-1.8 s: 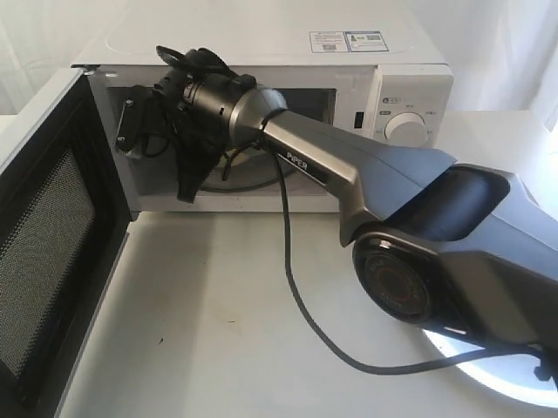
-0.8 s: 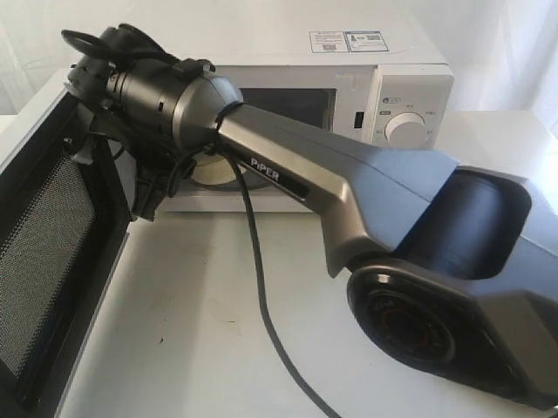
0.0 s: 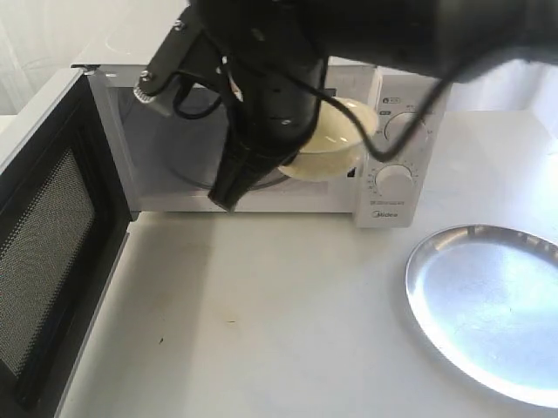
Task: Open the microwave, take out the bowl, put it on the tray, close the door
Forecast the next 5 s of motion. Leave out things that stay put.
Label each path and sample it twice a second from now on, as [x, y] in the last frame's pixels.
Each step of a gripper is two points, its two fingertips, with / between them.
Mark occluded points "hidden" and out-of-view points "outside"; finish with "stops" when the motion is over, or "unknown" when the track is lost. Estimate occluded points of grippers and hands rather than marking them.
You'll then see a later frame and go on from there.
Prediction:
cream bowl: [327, 139] [497, 246] [489, 246] [483, 249] [483, 258] [480, 259] [480, 259] hidden hidden hidden [480, 259]
white microwave door with dark window: [44, 239] [44, 239] [44, 239] [44, 239] [44, 239] [44, 239] [52, 244] [74, 257] [172, 213] [213, 171] [228, 146]
robot's right gripper: [262, 142]/[264, 138] [445, 253]/[449, 250] [439, 261]/[443, 259] [421, 260]/[431, 253] [409, 229]/[434, 216] [166, 147]/[167, 147] outside outside [77, 72]/[77, 71] outside [293, 4]/[293, 4]

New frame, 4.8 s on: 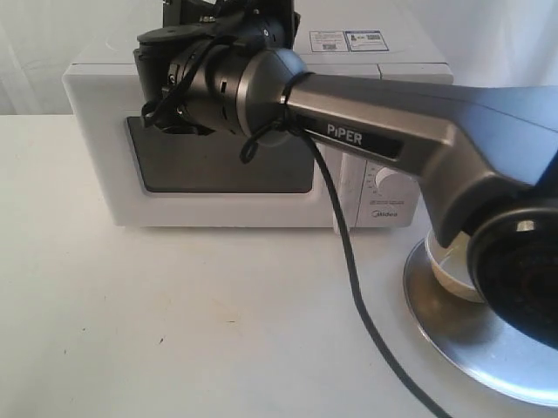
robot's right gripper: [290, 4]/[290, 4] outside outside outside outside outside outside outside outside outside outside

